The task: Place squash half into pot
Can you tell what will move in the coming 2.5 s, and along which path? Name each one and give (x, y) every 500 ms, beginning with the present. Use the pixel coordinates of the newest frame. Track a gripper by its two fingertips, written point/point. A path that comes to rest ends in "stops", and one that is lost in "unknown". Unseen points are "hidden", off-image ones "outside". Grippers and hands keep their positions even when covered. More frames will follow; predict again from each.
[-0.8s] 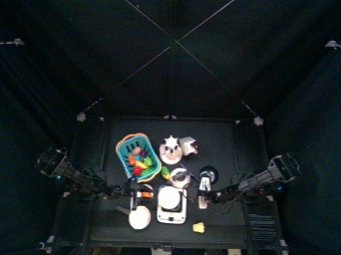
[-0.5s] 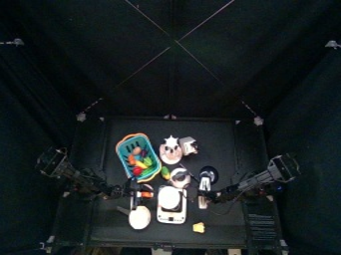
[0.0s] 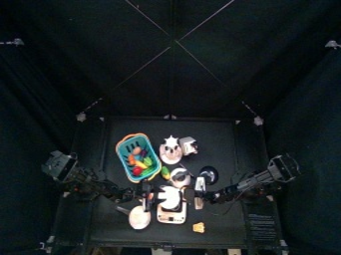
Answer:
left gripper: (166, 191)/(166, 200) (175, 193)/(175, 202) (177, 193)/(178, 201) (177, 192)/(177, 198) stops

